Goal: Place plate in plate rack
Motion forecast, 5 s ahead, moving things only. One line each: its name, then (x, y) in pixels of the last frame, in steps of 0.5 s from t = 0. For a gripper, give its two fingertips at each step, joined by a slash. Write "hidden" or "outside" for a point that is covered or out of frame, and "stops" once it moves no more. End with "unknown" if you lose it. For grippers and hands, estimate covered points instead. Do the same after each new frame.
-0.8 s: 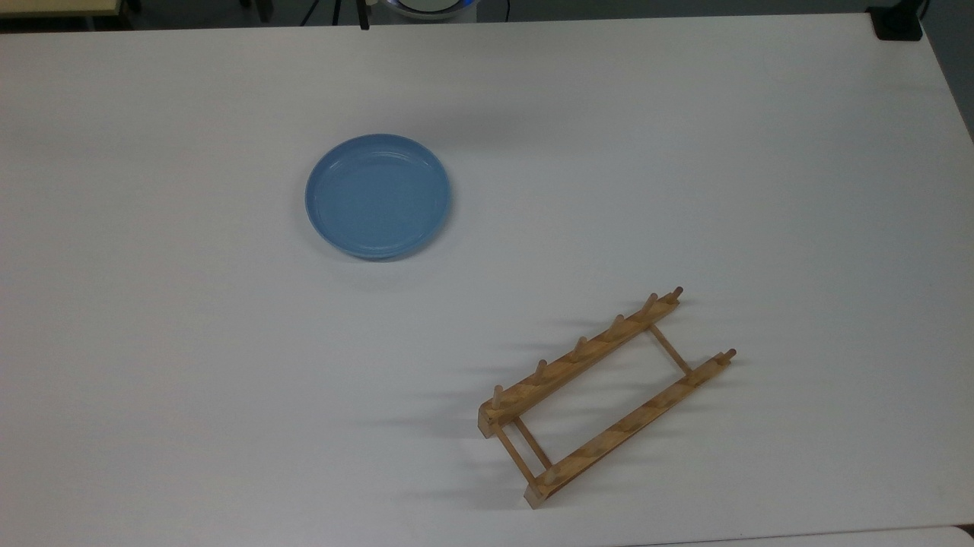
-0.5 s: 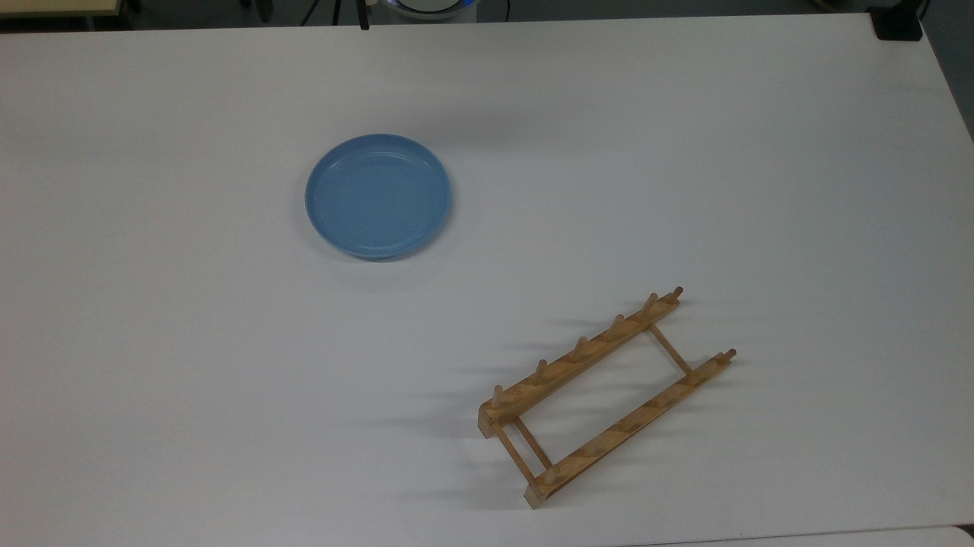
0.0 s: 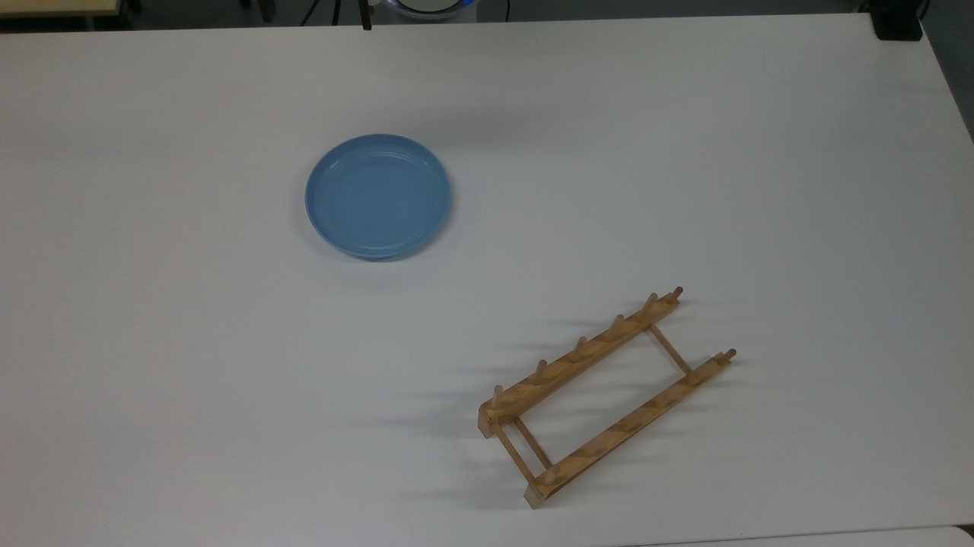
blue plate: (377, 196) (377, 196) (377, 196) (377, 196) (377, 196) (377, 196) (378, 199) (382, 204) (423, 176) (495, 185) (606, 229)
gripper: (275, 18)/(364, 25) (276, 19)/(365, 27) (255, 42)/(342, 34) (234, 111)/(310, 104) (258, 176)/(325, 170) (278, 201)/(337, 198) (300, 205)/(320, 205) (306, 208)/(312, 208) (297, 158)/(302, 158) (395, 133)/(401, 134) (519, 147)/(524, 150)

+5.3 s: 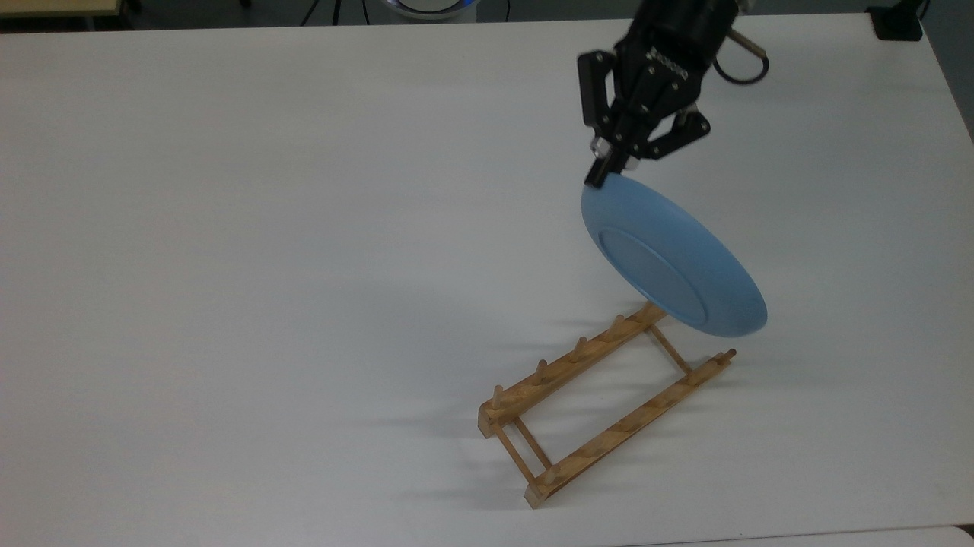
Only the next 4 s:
blue plate: (673, 254) (682, 292) (681, 302) (669, 311) (654, 319) (660, 327) stops
gripper: (589, 181)/(594, 184) (611, 226)/(615, 229) (617, 239)/(621, 242) (612, 255)/(616, 257) (597, 255)/(622, 272) (568, 220)/(638, 267) (514, 107)/(595, 152) outside/(453, 17) outside

